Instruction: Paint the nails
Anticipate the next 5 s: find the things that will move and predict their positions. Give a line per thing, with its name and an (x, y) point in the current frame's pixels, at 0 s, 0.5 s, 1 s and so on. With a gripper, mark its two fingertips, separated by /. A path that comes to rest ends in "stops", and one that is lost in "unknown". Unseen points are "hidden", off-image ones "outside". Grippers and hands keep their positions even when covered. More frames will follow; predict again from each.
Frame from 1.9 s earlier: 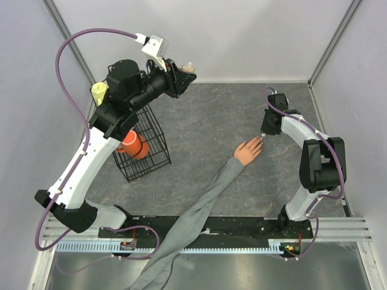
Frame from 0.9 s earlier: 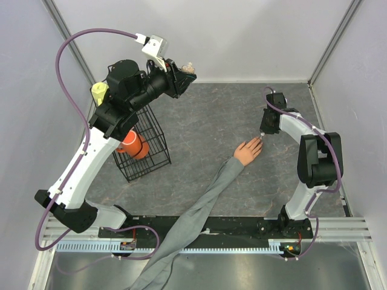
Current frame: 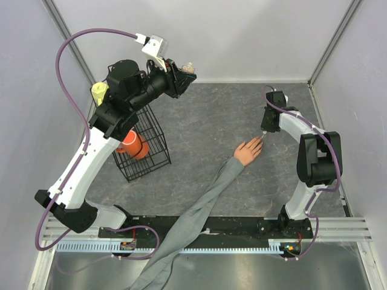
glitter nail polish bottle: (188, 69) (188, 69) (189, 69) (189, 69) (189, 69) (189, 69) (189, 69) (189, 73) (192, 112) (183, 147) (181, 164)
white polish brush cap: (265, 132) (263, 132) (262, 133) (262, 134) (263, 134) (263, 133) (262, 131) (265, 123) (243, 116) (224, 131) (201, 150)
robot's left gripper: (191, 73)/(195, 75) (191, 73)/(195, 75) (192, 74)/(196, 76) (192, 74)/(196, 76) (192, 74)/(196, 76) (192, 74)/(196, 76) (192, 74)/(196, 76) (193, 77)/(196, 79) (196, 116)/(198, 120) (185, 156)/(185, 161) (186, 167)/(186, 171)
robot's right gripper: (268, 130)/(268, 130) (265, 129)/(265, 129) (265, 132)/(265, 132) (266, 133)/(266, 133) (266, 133)/(266, 133) (265, 131)/(265, 131) (266, 130)/(266, 130) (269, 121)/(269, 121) (247, 111)/(247, 111) (225, 130)/(225, 130) (203, 144)/(203, 144)

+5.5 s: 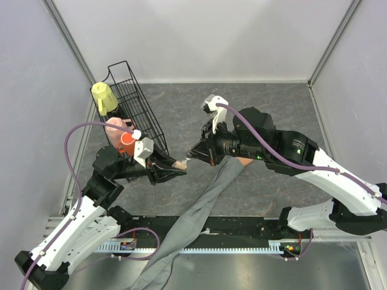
robot's left gripper: (186, 167)/(186, 171) (185, 168)/(185, 173) (185, 167)/(185, 172) (186, 166)/(186, 171) (186, 167)/(186, 172) (185, 167)/(186, 172) (186, 167)/(186, 172) (186, 166)/(186, 171) (186, 167)/(186, 171) (185, 165)/(186, 170) (186, 156)/(188, 160)
robot's right gripper: (190, 152)/(190, 152) (192, 147)/(192, 147) (191, 149)/(191, 149) (189, 151)/(189, 151) (188, 151)/(188, 151) (189, 149)/(189, 149) (189, 150)/(189, 150) (189, 154)/(189, 154) (186, 155)/(186, 155) (184, 158)/(184, 158) (183, 147)/(183, 147)

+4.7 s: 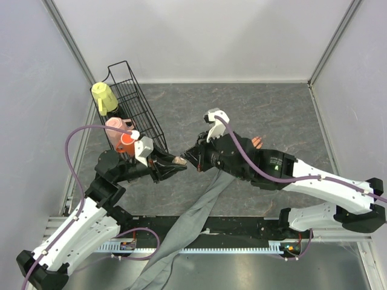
glitter nail polish bottle: (179, 161) (178, 165) (177, 169) (176, 172) (175, 176) (176, 176) (174, 167) (170, 155) (169, 166) (169, 170) (170, 177)
white polish brush cap: (184, 156) (182, 159) (180, 162) (179, 166) (178, 169) (179, 168) hidden hidden hidden hidden hidden
robot's left gripper: (185, 161)/(186, 165) (187, 160)/(188, 164) (186, 163)/(186, 168) (184, 176)/(183, 181) (183, 179)/(182, 184) (183, 178)/(182, 183) (183, 174)/(182, 179) (179, 153)/(181, 158) (178, 162)/(180, 166) (179, 183)/(179, 187) (179, 185)/(178, 189)
robot's right gripper: (185, 154)/(185, 154) (183, 151)/(185, 151) (177, 167)/(199, 154) (185, 171)/(190, 152) (176, 172)/(179, 158) (177, 170)/(177, 167) (176, 168)/(177, 165) (175, 147)/(178, 147) (165, 161)/(188, 148) (177, 177)/(181, 160) (172, 182)/(172, 170)

